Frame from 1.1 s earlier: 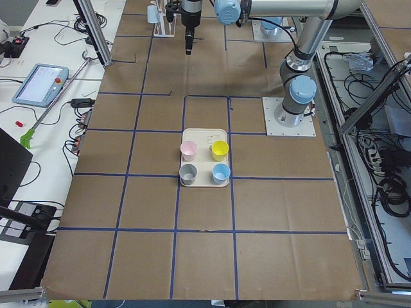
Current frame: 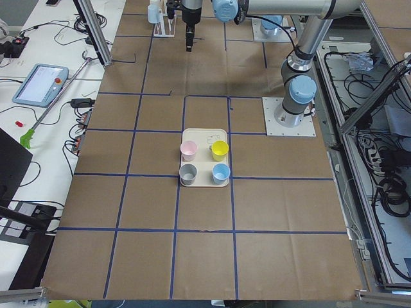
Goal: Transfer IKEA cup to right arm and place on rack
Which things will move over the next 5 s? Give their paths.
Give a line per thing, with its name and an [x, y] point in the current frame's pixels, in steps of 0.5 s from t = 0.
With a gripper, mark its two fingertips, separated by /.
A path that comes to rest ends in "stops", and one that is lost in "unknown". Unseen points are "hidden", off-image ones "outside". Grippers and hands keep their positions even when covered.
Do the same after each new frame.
robot's right gripper: outside outside outside outside [192, 1]/outside outside outside stops

